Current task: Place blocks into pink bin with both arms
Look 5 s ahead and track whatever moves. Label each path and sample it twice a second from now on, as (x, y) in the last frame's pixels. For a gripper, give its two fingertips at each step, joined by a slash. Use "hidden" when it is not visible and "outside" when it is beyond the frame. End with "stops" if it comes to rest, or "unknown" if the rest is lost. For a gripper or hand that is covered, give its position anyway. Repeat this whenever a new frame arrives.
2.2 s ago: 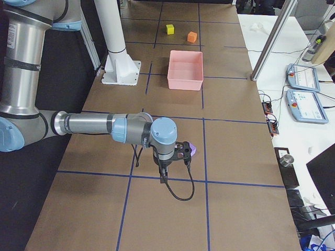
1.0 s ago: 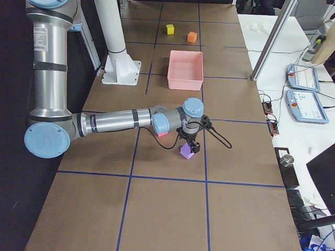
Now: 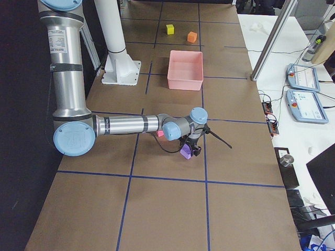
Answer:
purple block: (188, 151) (193, 136) (198, 122) (195, 106) (191, 90) (188, 75) stops
robot's left gripper: outside outside outside outside outside outside (192, 5)/(187, 8) (192, 20)/(187, 24) (191, 29)/(188, 33) (192, 32)/(189, 37) (192, 34)/(188, 39)
robot's right gripper: (181, 145)/(192, 155) (184, 146)/(191, 153) (194, 120)/(200, 128) (192, 78)/(194, 86) (185, 62)/(183, 68) (185, 57)/(183, 65) (192, 65)/(192, 74) (197, 76)/(200, 87) (196, 87)/(200, 98) (196, 89)/(200, 100) (195, 90)/(200, 101)

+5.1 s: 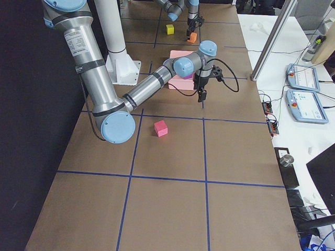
red block: (161, 128) (161, 128) (161, 128) (161, 128) (161, 128) (160, 128) (160, 127) (161, 121) (163, 115) (169, 92) (174, 76)
orange block: (192, 37) (191, 38) (190, 40) (190, 41) (181, 60) (177, 68) stops
robot's left gripper: (192, 35)/(189, 39) (194, 36)/(192, 39) (197, 35)/(196, 38) (190, 39)/(189, 42) (179, 48)/(178, 54) (178, 49)/(177, 55) (178, 49)/(177, 55) (178, 49)/(177, 55) (180, 46)/(178, 52) (185, 36)/(181, 41) (187, 24)/(181, 29)
robot's right gripper: (195, 90)/(200, 101) (193, 95)/(198, 106) (183, 110)/(189, 122) (174, 120)/(181, 132) (168, 118)/(175, 130) (163, 115)/(168, 126) (159, 120)/(163, 131) (157, 123)/(162, 133) (160, 114)/(163, 122) (169, 91)/(170, 98) (173, 67)/(172, 74)

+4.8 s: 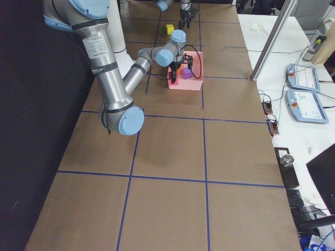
robot's left gripper: (188, 28)/(182, 33) (184, 22)/(178, 27) (177, 19)/(174, 24) (173, 18)/(173, 23) (170, 21)/(170, 26) (169, 24)/(170, 29) (169, 28)/(169, 33) (169, 30)/(170, 33) (173, 29)/(173, 32) (182, 34)/(181, 36) (183, 41)/(184, 45)
robot's right gripper: (173, 76)/(173, 82) (173, 63)/(171, 69) (173, 60)/(171, 69) (172, 63)/(170, 71) (172, 64)/(170, 72) (171, 65)/(170, 74) (172, 65)/(170, 74) (172, 65)/(170, 74) (172, 65)/(171, 74) (176, 70)/(178, 79) (182, 77)/(185, 87)

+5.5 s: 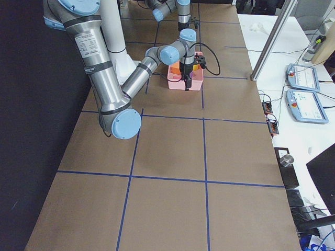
robot's left gripper: (184, 44)/(185, 49) (187, 36)/(185, 41) (194, 18)/(190, 22) (192, 1)/(189, 5) outside outside stops
robot's right gripper: (183, 81)/(187, 90) (184, 89)/(189, 100) (178, 117)/(186, 130) (163, 147)/(167, 165) (161, 151)/(163, 170) stops

